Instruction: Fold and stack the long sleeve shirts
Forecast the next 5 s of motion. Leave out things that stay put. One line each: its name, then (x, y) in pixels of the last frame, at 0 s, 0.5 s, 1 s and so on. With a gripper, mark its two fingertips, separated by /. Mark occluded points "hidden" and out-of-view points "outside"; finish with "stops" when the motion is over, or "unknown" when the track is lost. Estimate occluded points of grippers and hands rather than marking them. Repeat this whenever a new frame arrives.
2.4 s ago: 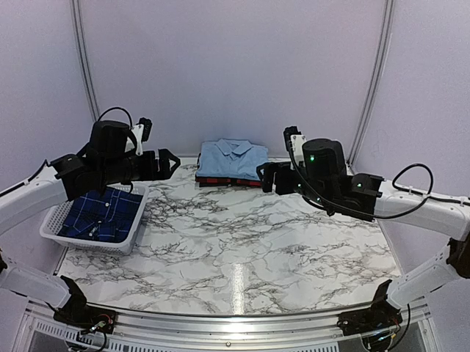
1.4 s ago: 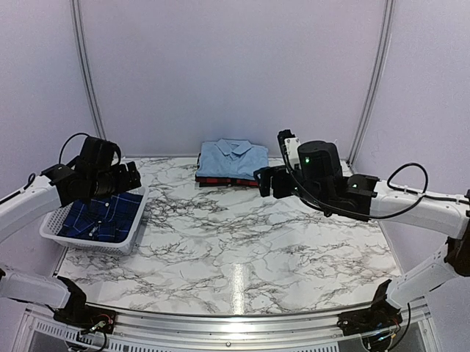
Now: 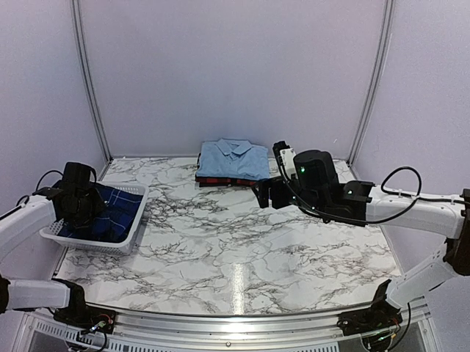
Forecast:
blue plaid shirt: (101, 215) (101, 194) (143, 166) (214, 151) (248, 185) (252, 206) (250, 219) (250, 222) (248, 222) (247, 222) (247, 216)
robot's left gripper: (97, 208)/(97, 208) (100, 149)/(100, 149) (153, 97)/(153, 97) (227, 65)/(227, 65) (234, 65)/(234, 65) (185, 186)/(202, 184) (170, 190)/(192, 187) (189, 245)/(209, 249) (227, 257)/(247, 266) (242, 267)/(243, 267) (208, 231)/(208, 231)
robot's right gripper: (253, 186)/(282, 179) (252, 182)/(281, 175) (260, 168)/(290, 162) (284, 143)/(317, 141) (309, 125)/(342, 128) (284, 187)/(313, 182) (293, 233)/(317, 228) (288, 244)/(312, 239) (287, 230)/(304, 228) (291, 225)/(295, 224) (298, 174)/(298, 174)

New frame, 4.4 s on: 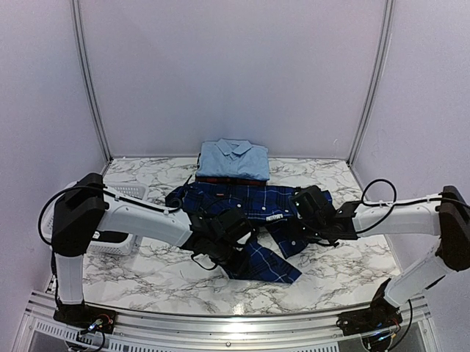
blue plaid shirt: (247, 222) (245, 220) (260, 188) (262, 209) (264, 232) (257, 240) (257, 240) (260, 239) (261, 243) stops
robot's left gripper: (241, 266)/(247, 269) (214, 244)/(214, 244) (149, 141)/(149, 141) (126, 119)/(126, 119) (155, 211)/(155, 211) (160, 230)/(175, 240) (178, 195)/(196, 197) (195, 220)/(205, 221) (196, 258)/(206, 260) (204, 202)/(216, 201) (213, 208)/(223, 208)
robot's right gripper: (290, 226)/(296, 225) (294, 187)/(294, 187) (327, 102)/(327, 102) (365, 101)/(365, 101) (369, 126)/(370, 127) (314, 174)/(332, 174) (293, 241)/(304, 240) (307, 243)/(317, 245) (336, 222)/(346, 225) (310, 214)/(321, 215) (311, 227)/(322, 228)

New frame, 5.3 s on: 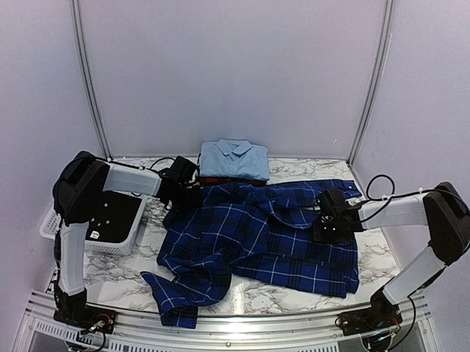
robot's left gripper: (192, 204)/(201, 202) (173, 199)/(183, 196) (194, 193)/(208, 192) (218, 232)/(227, 234) (217, 250)/(225, 252) (218, 263)/(225, 265) (214, 272)/(220, 275) (213, 273)/(219, 276) (213, 273)/(219, 276) (212, 272)/(219, 275) (206, 255)/(220, 261)
robot's right gripper: (313, 235)/(324, 236) (319, 240)/(330, 241) (301, 228)/(313, 228) (299, 223)/(311, 224) (308, 209)/(310, 210) (323, 200)/(329, 205) (278, 186)/(297, 187) (266, 204)/(277, 201) (271, 191)/(271, 191) (266, 161)/(267, 161) (266, 159)/(286, 155)

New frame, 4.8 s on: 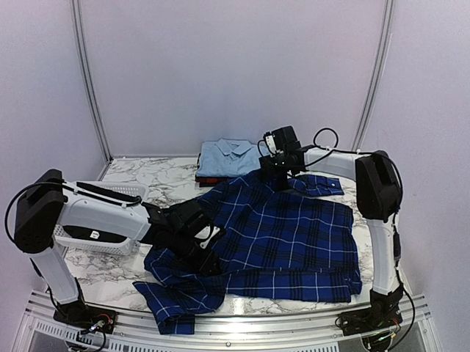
blue plaid shirt: (256, 244) (256, 244) (256, 244) (256, 244) (255, 243) (253, 243) (251, 242) (250, 247) (252, 249) (260, 251) (263, 252)
robot's left gripper: (208, 267)/(219, 273) (193, 261)/(208, 265) (143, 294)/(162, 296) (139, 299)/(165, 297) (158, 306)/(158, 306) (137, 267)/(137, 267) (135, 274)/(135, 274) (129, 308)/(129, 308) (124, 294)/(124, 294) (151, 258)/(151, 258) (195, 247)/(218, 255)
robot's right gripper: (262, 167)/(278, 163) (264, 194)/(286, 188) (246, 263)/(270, 252) (277, 263)/(303, 257) (289, 249)/(316, 245) (298, 260)/(323, 255) (303, 264)/(328, 259) (302, 255)/(326, 252) (300, 302)/(315, 297) (296, 316)/(312, 311) (266, 284)/(289, 274)

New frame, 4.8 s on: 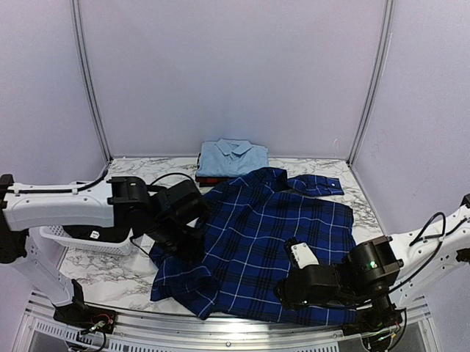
robot's left gripper: (191, 253)/(203, 257) (152, 244)/(174, 248) (143, 280)/(161, 287) (162, 282)/(162, 282) (192, 255)/(192, 255) (201, 248)/(201, 248) (203, 246)/(203, 246) (172, 219)/(188, 226) (168, 244)/(190, 253) (171, 232)/(194, 241) (178, 232)/(185, 235)
robot's right gripper: (274, 291)/(296, 284) (233, 281)/(257, 265) (208, 273)/(232, 256) (215, 263)/(239, 248) (213, 248)/(231, 231) (202, 266)/(213, 249) (203, 257)/(208, 252) (198, 238)/(198, 238) (183, 221)/(183, 221) stops

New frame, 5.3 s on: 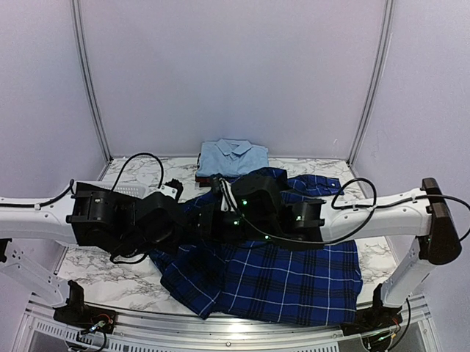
blue plaid shirt: (264, 252) (257, 247) (248, 237) (241, 230) (240, 229) (241, 229) (246, 226) (252, 222) (253, 220) (255, 219) (257, 221)
robot's left gripper: (176, 227)/(176, 227) (144, 198)/(144, 198) (124, 173)/(124, 173) (108, 155)/(108, 155) (110, 156)/(110, 156) (115, 155)/(115, 155) (139, 127)/(139, 127) (178, 113)/(178, 113) (191, 98)/(191, 98) (194, 90)/(194, 90) (204, 104)/(204, 104)
robot's right gripper: (183, 222)/(191, 225) (235, 261)/(247, 256) (277, 313)/(286, 301) (293, 315)/(303, 303) (312, 303)/(321, 295) (323, 302)/(324, 301) (330, 276)/(330, 276) (332, 254)/(332, 254) (333, 258)/(333, 258) (336, 258)/(338, 257) (321, 242)/(332, 241)

